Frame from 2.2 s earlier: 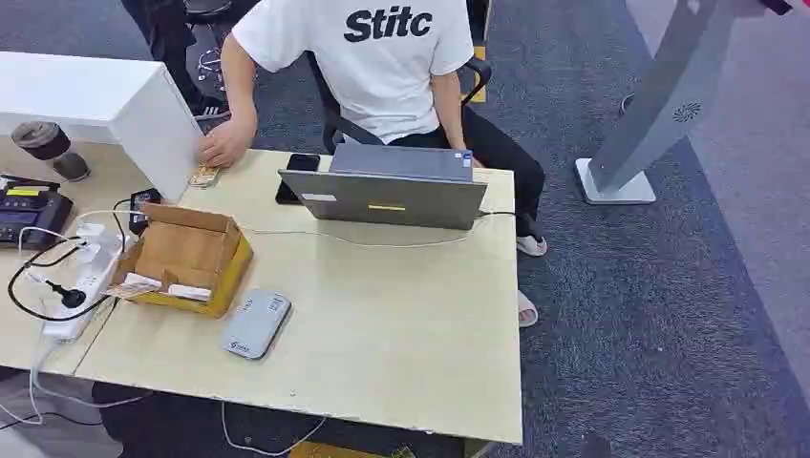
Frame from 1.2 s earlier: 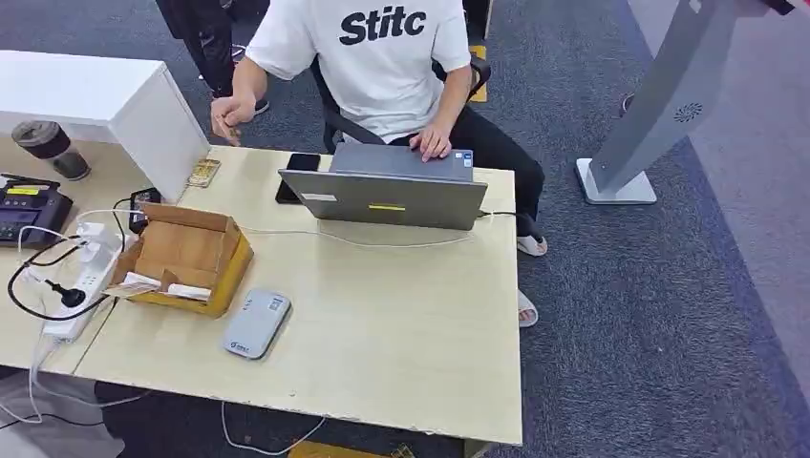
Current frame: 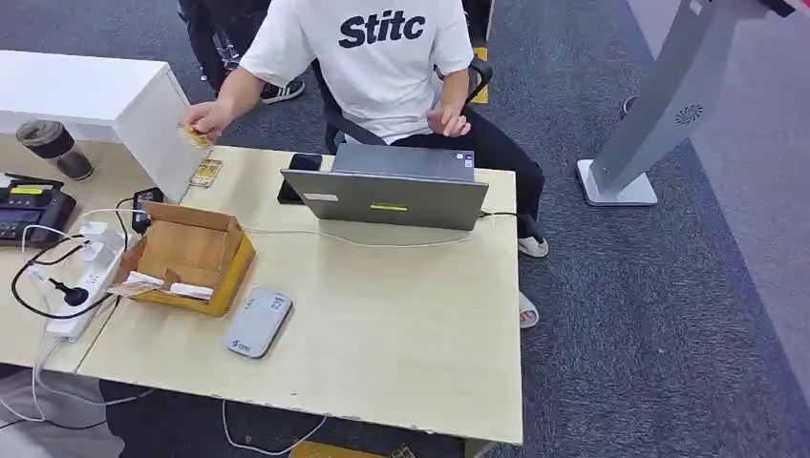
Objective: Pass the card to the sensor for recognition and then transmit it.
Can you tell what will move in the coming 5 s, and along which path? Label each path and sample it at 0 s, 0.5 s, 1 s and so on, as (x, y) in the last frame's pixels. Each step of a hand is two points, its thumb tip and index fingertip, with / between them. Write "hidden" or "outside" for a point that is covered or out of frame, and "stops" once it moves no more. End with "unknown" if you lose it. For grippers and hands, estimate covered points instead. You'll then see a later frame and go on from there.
yellow printed card: (195, 137) (139, 179) (144, 195) (144, 193) (142, 195) (182, 226) (235, 283) (235, 303) (234, 322) (235, 337) (242, 334)
five-fingered robot hand: outside outside (132, 210)/(50, 129) (153, 196)/(114, 149) (150, 196)/(143, 184) (188, 227)/(184, 213) (242, 286)/(239, 270) (242, 308)/(240, 291) (243, 329)/(241, 312) (244, 346)/(243, 328) (251, 340)/(249, 323)
human hand on the left: (197, 129)/(186, 130) (153, 172)/(138, 175) (149, 184)/(134, 191) (155, 180)/(140, 189) (209, 165)/(201, 180) (395, 143)/(400, 161) (395, 143)/(399, 161) (396, 143)/(400, 160) (398, 144)/(401, 160) (378, 153)/(378, 170) (275, 199)/(257, 220)
human hand on the right: (429, 115)/(447, 133) (500, 132)/(514, 146) (497, 141)/(510, 154) (496, 146)/(508, 158) (497, 146)/(509, 158) (498, 145)/(509, 155) (500, 142)/(511, 153) (500, 142)/(512, 153) (501, 142)/(512, 153) (501, 143)/(512, 154) (497, 151)/(508, 161)

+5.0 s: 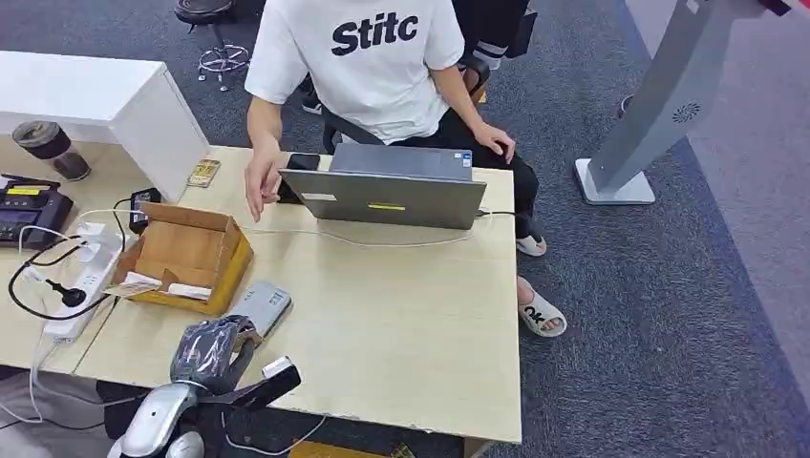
yellow printed card: (242, 334) (238, 311) (221, 298) (197, 291) (169, 289) (156, 290) (153, 225) (166, 199) (182, 188) (198, 176) (201, 173)
five-fingered robot hand: (251, 340)/(249, 323) (243, 316)/(243, 300) (228, 304)/(227, 289) (203, 295)/(202, 281) (172, 294)/(171, 279) (157, 310)/(155, 287) (154, 333)/(125, 274) (139, 332)/(100, 262) (121, 324)/(77, 251) (104, 317)/(55, 240) (120, 317)/(99, 240)
human hand on the left: (275, 199)/(257, 220) (272, 275)/(252, 302) (237, 282)/(216, 287) (209, 284)/(193, 284) (184, 281)/(169, 283) (175, 279)/(157, 287) (174, 213)/(156, 220) (181, 188)/(164, 193) (190, 178)/(175, 182) (199, 168)/(186, 171) (201, 166)/(188, 165)
human hand on the right: (497, 151)/(508, 161) (496, 154)/(506, 163) (496, 154)/(506, 162) (494, 155)/(505, 164) (491, 156)/(501, 165) (490, 157)/(501, 166) (493, 156)/(504, 164) (489, 137)/(500, 144) (483, 115)/(493, 121) (477, 92)/(486, 97) (468, 86)/(476, 94)

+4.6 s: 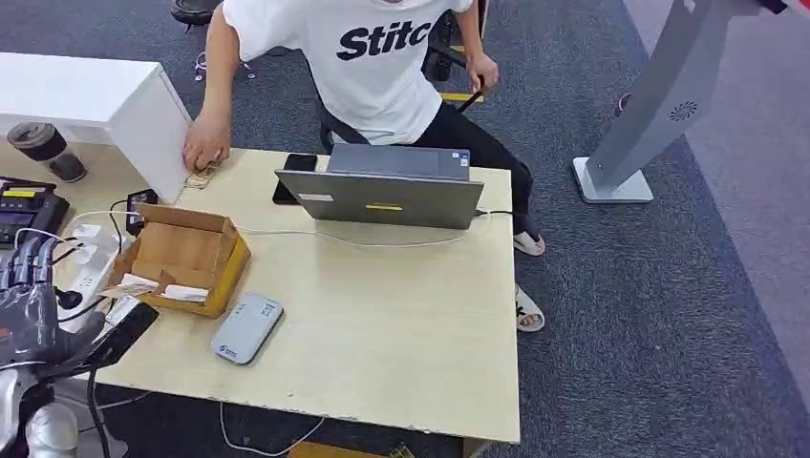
pale printed card: (128, 290) (128, 290) hidden hidden hidden (133, 368) stops
thin pale card: (135, 286) (135, 286) hidden hidden hidden hidden (165, 303) (171, 304) (173, 301) (171, 294) (160, 274)
five-fingered robot hand: (100, 315)/(51, 238) (125, 318)/(111, 240) (159, 324)/(156, 251) (176, 324)/(173, 253) (170, 324)/(165, 254) (166, 318)/(163, 268) (164, 309)/(167, 292) (165, 307)/(169, 293) (166, 304)/(170, 290) (162, 296)/(165, 281) (153, 277)/(157, 262)
human hand on the left: (201, 166)/(189, 168) (201, 166)/(187, 164) (277, 130)/(276, 152) (206, 209)/(166, 220) (205, 214)/(173, 225) (200, 218)/(173, 228) (194, 219)/(166, 228) (194, 219)/(165, 228) (194, 219)/(165, 228) (194, 219)/(166, 229) (176, 208)/(151, 220)
human hand on the right: (476, 87)/(485, 92) (466, 86)/(473, 95) (466, 87)/(473, 96) (480, 110)/(487, 116) (465, 139)/(476, 148) (456, 157)/(470, 167) stops

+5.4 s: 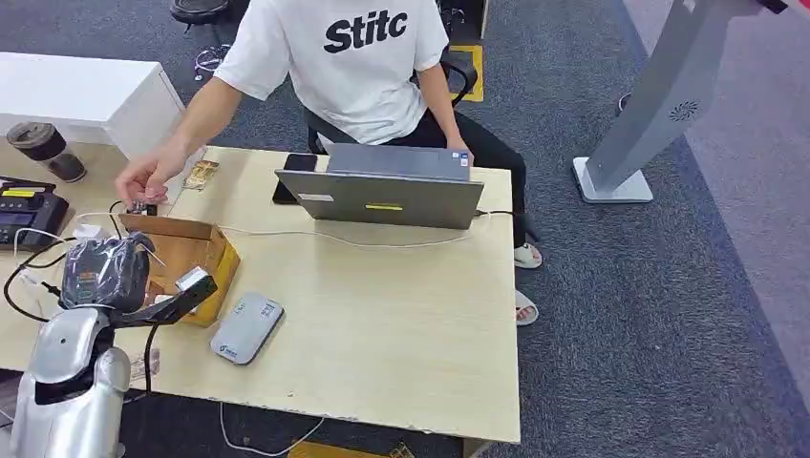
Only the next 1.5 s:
thin pale card: (147, 251) (119, 233) (113, 191) (110, 166)
five-fingered robot hand: (143, 256)/(148, 243) (110, 238)/(111, 224) (102, 194)/(103, 178) (97, 168)/(97, 151)
human hand on the left: (152, 194)/(129, 207) (146, 220)/(115, 234) (127, 184)/(109, 195) (116, 162)/(105, 171)

